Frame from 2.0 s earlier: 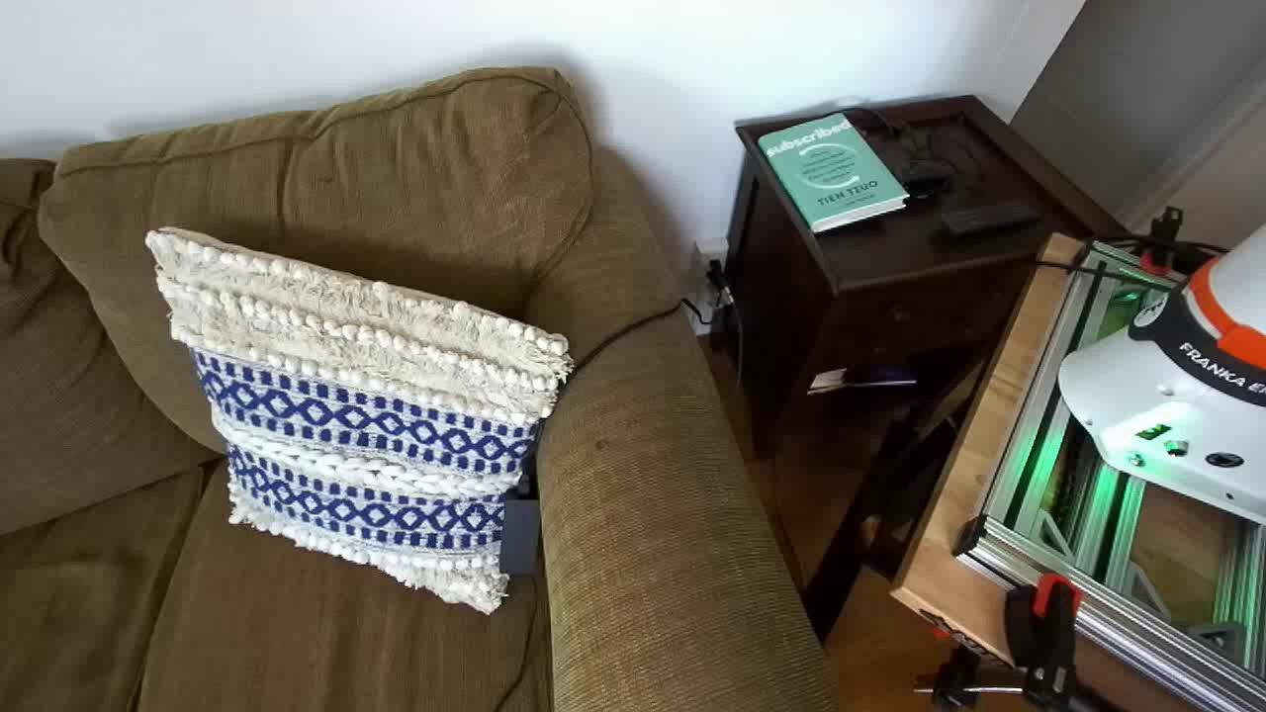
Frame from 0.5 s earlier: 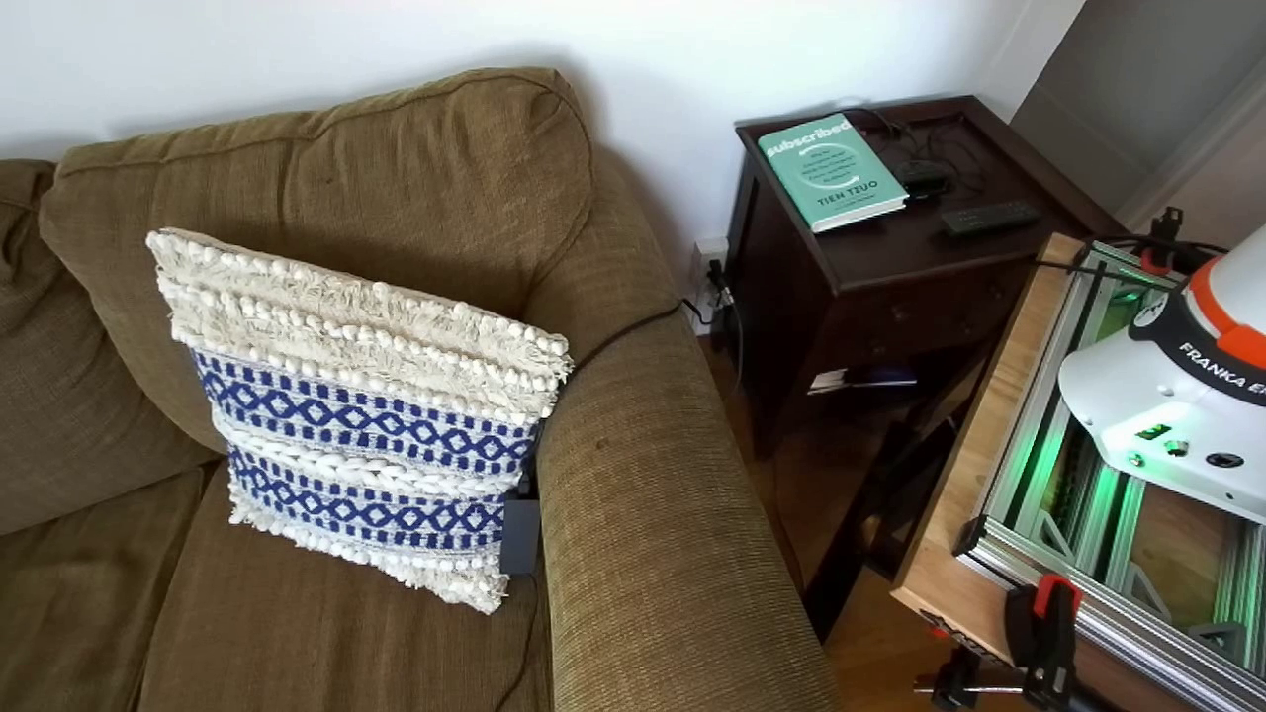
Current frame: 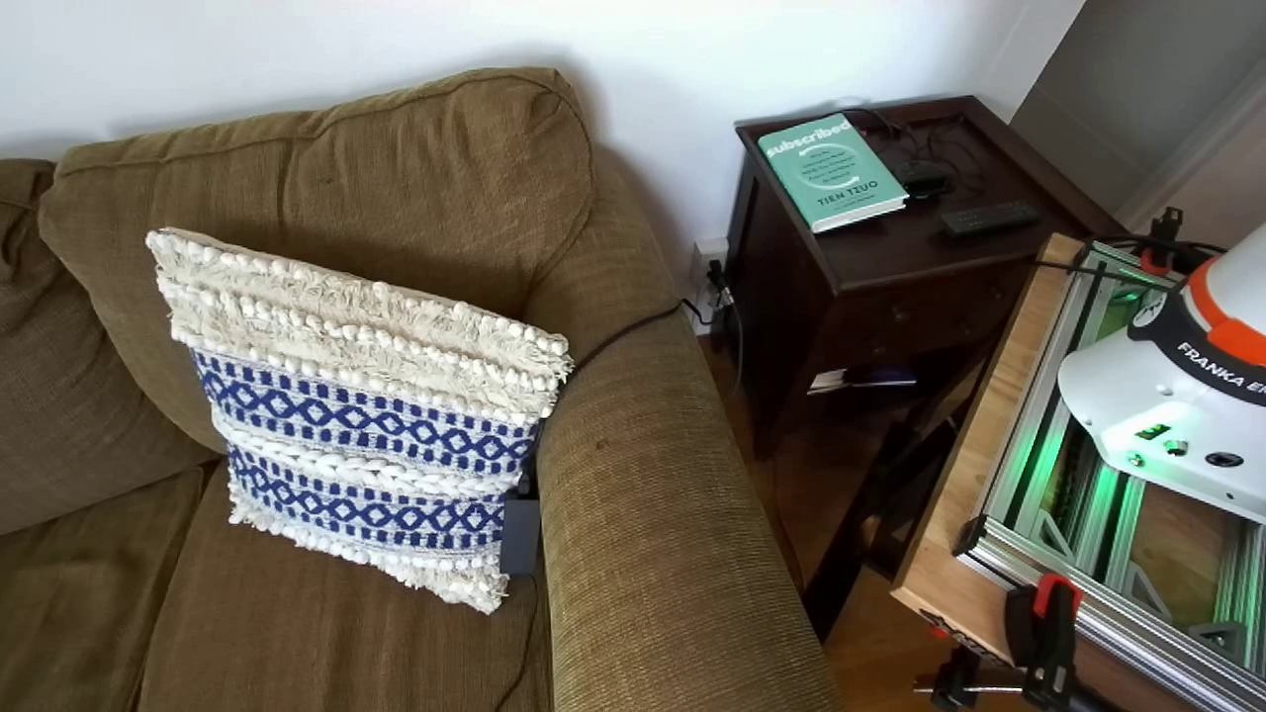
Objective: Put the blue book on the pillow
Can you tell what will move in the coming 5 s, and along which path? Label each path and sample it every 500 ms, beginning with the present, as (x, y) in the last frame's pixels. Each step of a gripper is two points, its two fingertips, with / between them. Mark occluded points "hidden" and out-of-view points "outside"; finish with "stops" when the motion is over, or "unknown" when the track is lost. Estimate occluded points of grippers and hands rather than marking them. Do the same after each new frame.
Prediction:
gripper: outside (879, 61)/(825, 62) (912, 87)/(863, 89) (917, 92)/(868, 95) (917, 91)/(868, 95) (916, 103)/(867, 104) (907, 145)/(861, 142) (913, 167)/(870, 163) (909, 177)/(868, 172) (905, 186)/(865, 178) (901, 176)/(861, 166)

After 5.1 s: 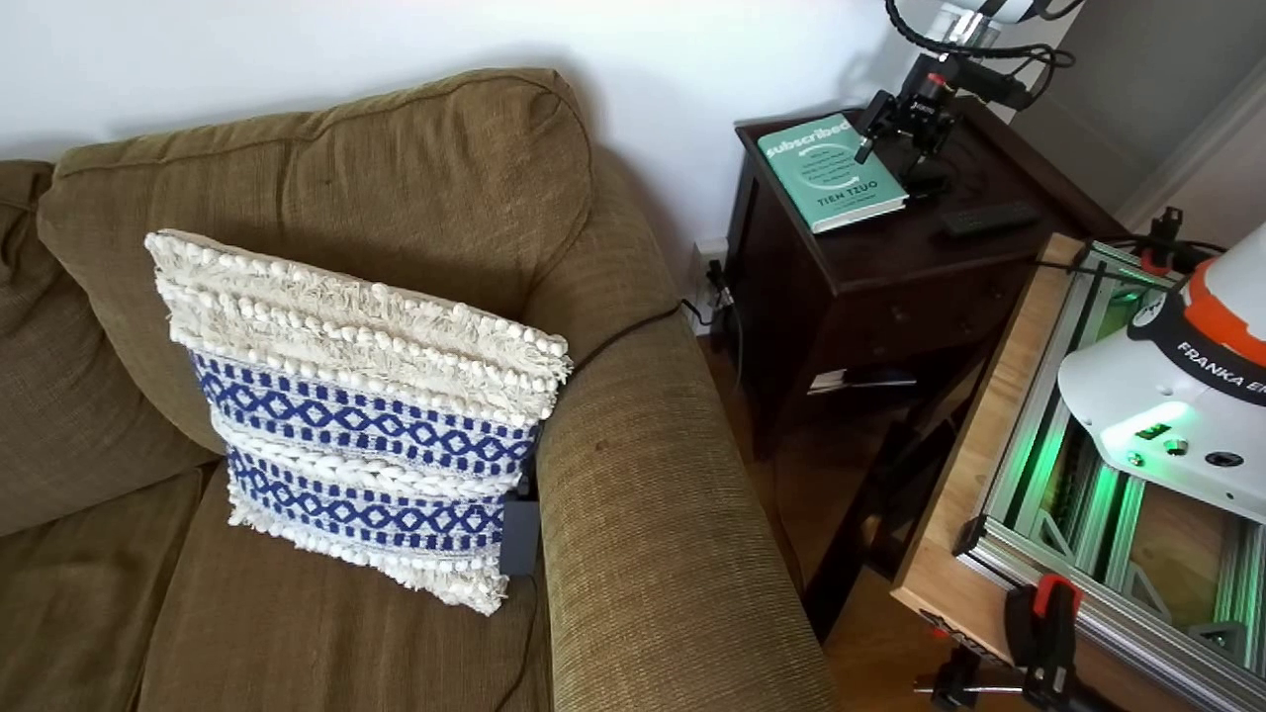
teal hardcover book: (831, 170) (831, 170) (831, 170) (831, 170) (831, 170) (828, 168) (825, 166) (823, 164) (819, 155) (815, 146) (816, 140)
gripper: (902, 174)/(862, 164) (914, 183)/(871, 171) (914, 186)/(870, 172) (908, 197)/(865, 182) (900, 205)/(857, 188) (895, 206)/(853, 186) (888, 193)/(850, 160) (869, 190)/(843, 160) (849, 171)/(837, 151) (843, 143)/(835, 128) (849, 139)/(841, 123)

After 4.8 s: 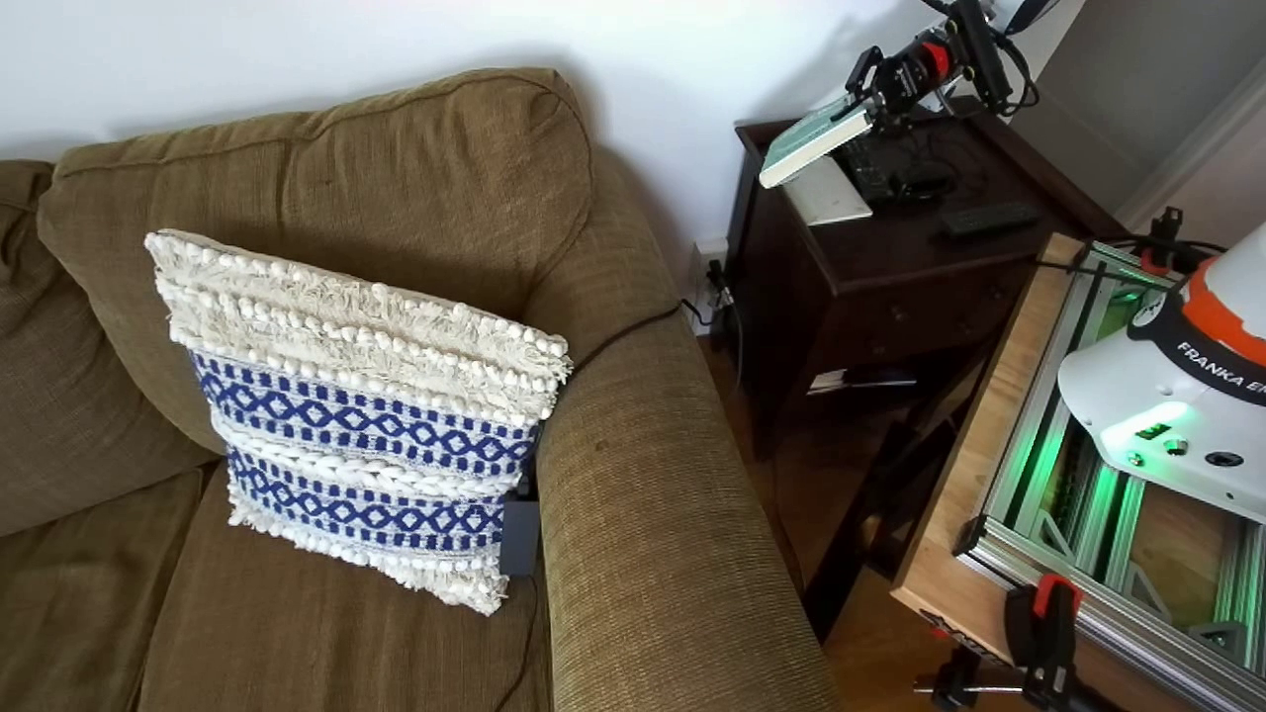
teal hardcover book: (813, 140) (821, 140) (831, 138) (844, 125) (857, 113) (878, 104) (841, 123) (773, 156) (705, 189) (564, 205) (467, 194)
gripper: (846, 139)/(838, 123) (854, 138)/(846, 123) (865, 139)/(856, 123) (872, 136)/(864, 119) (903, 117)/(898, 99) (941, 104)/(940, 83) (968, 103)/(974, 78) (964, 105)/(971, 82) (808, 197)/(807, 178) (614, 244)/(600, 228) (511, 230)/(491, 218)

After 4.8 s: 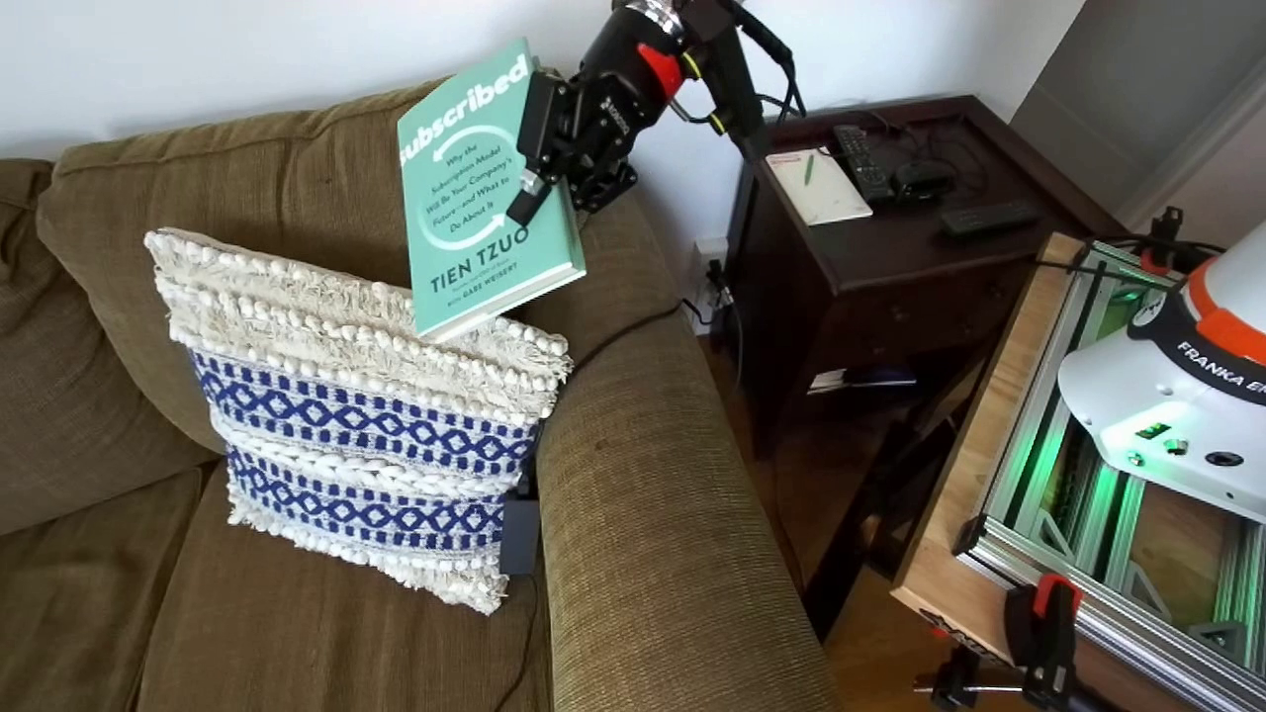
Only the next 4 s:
teal hardcover book: (487, 196) (439, 192) (398, 185) (362, 180) (384, 208) (394, 214) stops
gripper: (541, 240)/(523, 228) (476, 233)/(455, 220) (402, 246)/(380, 232) (391, 228)/(369, 215) (455, 228)/(402, 210) (510, 145)/(459, 142) (632, 80)/(594, 83) (771, 18)/(740, 18) outside

